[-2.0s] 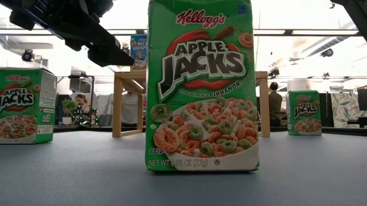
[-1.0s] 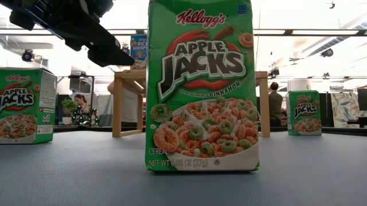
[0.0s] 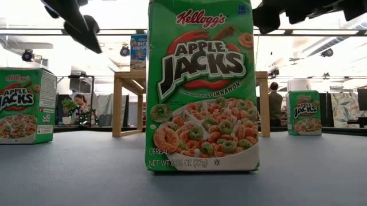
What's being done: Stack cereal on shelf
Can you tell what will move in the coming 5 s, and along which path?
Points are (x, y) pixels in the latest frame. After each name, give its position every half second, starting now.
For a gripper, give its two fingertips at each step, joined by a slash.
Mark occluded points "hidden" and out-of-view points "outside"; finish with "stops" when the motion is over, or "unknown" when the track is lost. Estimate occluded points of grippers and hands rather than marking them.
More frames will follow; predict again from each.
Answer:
green Apple Jacks cereal box: (24, 106) (24, 106) (24, 106) (24, 106) (24, 106) (24, 106) (24, 106) (25, 103) (26, 97) (65, 30) (96, 17)
robot's left gripper: (99, 53)/(86, 35) (58, 58)/(39, 40) (42, 68)/(22, 56) (35, 90)/(13, 82) (34, 92)/(16, 85) (37, 80)/(24, 73) (35, 86)/(22, 80) (32, 91)/(20, 87) (32, 85)/(22, 81) (66, 19)/(56, 8) (91, 7)/outside
robot's right gripper: outside/(238, 9) outside/(236, 7) (251, 1)/(232, 18) outside/(229, 14) (247, 2)/(228, 17) (247, 2)/(228, 17) (247, 3)/(228, 17) (247, 3)/(228, 17) outside/(225, 6) outside outside/(174, 8)

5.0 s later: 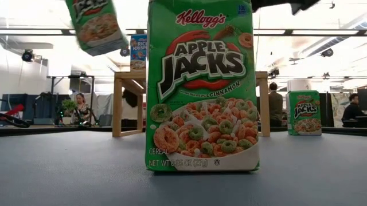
green Apple Jacks cereal box: (96, 17) (109, 14) (122, 11) (123, 14) hidden hidden hidden hidden hidden hidden hidden
robot's left gripper: (91, 7)/outside outside outside outside outside outside outside outside outside stops
robot's right gripper: outside/(174, 8) outside/(144, 13) outside/(139, 17) (132, 5)/(138, 15) outside/(151, 5) outside (233, 23)/(233, 27) (230, 56)/(230, 59) (225, 64)/(224, 68) (226, 73)/(226, 76) (232, 73)/(233, 76)

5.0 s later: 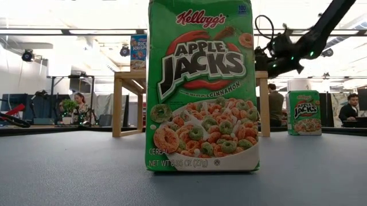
green Apple Jacks cereal box: (202, 85) (202, 85) (202, 85) (202, 85) (202, 85) (202, 85) (202, 64) (202, 43) (202, 22) (202, 13) (202, 4)
robot's left gripper: outside outside outside outside (183, 12)/outside (181, 51)/(169, 13) (176, 65)/(167, 45) (185, 53)/(180, 41) (182, 4)/outside outside outside
robot's right gripper: (232, 73)/(233, 76) (251, 50)/(251, 54) (261, 26)/(260, 32) (260, 29)/(260, 35) (260, 28)/(260, 35) (260, 28)/(259, 35) (260, 28)/(259, 35) (260, 28)/(259, 35) (260, 18)/(257, 27) outside/(251, 5) outside

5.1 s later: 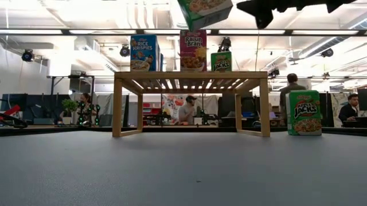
green Apple Jacks cereal box: (202, 2) (200, 5) (198, 8) (196, 10) (198, 9) (206, 6) (216, 2) (227, 16) (233, 41) (233, 58) (234, 59)
robot's right gripper: outside outside/(213, 2) outside/(205, 2) outside/(197, 11) outside/(197, 11) outside/(200, 4) outside (232, 6)/(230, 13) (236, 39)/(235, 44) (236, 55)/(236, 59) (238, 57)/(239, 60)

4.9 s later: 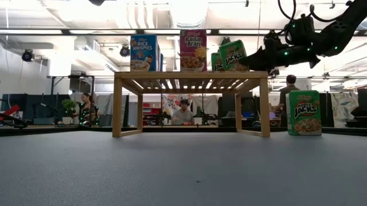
green Apple Jacks cereal box: (235, 60) (234, 57) (231, 50) (228, 57) stops
robot's left gripper: outside outside outside outside outside outside outside (127, 1)/outside outside (129, 3)/outside (130, 5)/outside
robot's right gripper: (238, 57)/(239, 60) (238, 55)/(238, 58) (234, 46)/(232, 51) (231, 55)/(229, 60) (231, 59)/(229, 64) (232, 57)/(229, 64) (244, 49)/(241, 57) (267, 35)/(266, 43) (283, 58)/(283, 64) (280, 77)/(281, 81) (288, 69)/(287, 76)

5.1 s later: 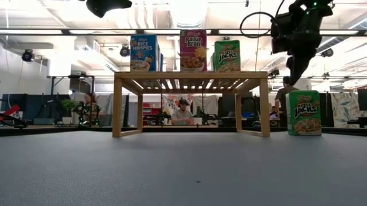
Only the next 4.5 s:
green Apple Jacks cereal box: (304, 113) (302, 112) (303, 112) (304, 113) (304, 113) (305, 112) (306, 112) (305, 102) (298, 72) (290, 49)
robot's left gripper: (130, 5)/outside (129, 6)/outside (129, 7)/outside (129, 7)/outside (129, 7)/outside (128, 11)/outside (127, 11)/outside (127, 12)/outside (125, 23)/(115, 11) (124, 14)/(114, 3)
robot's right gripper: (291, 72)/(289, 79) (294, 86)/(291, 89) (294, 82)/(292, 85) (293, 83)/(290, 85) (296, 96)/(292, 98) (296, 93)/(293, 94) (299, 89)/(297, 90) (302, 85)/(300, 86) (295, 49)/(295, 52) (285, 14)/(285, 21)

